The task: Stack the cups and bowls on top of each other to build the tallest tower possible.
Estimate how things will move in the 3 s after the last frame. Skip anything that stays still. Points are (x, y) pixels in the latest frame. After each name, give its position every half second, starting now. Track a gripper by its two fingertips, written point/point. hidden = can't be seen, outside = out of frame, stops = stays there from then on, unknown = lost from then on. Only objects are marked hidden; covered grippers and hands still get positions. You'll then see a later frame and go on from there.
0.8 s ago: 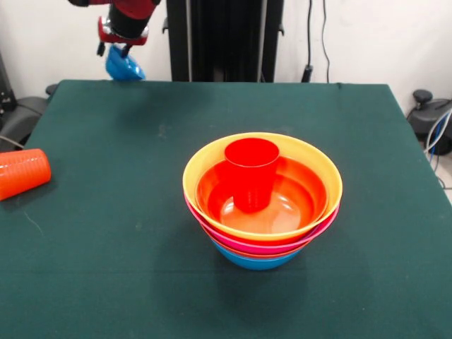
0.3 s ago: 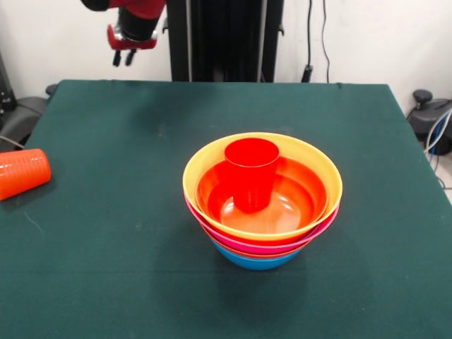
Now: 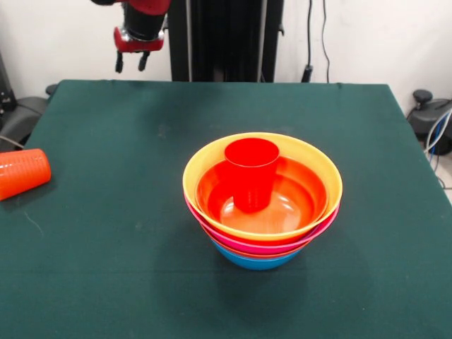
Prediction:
robot gripper: (119, 71)/(141, 70) (118, 70)/(141, 69) (119, 69)/(142, 69) (124, 71)/(147, 72) (126, 77)/(149, 77) (123, 82)/(147, 82) (121, 85)/(147, 85)

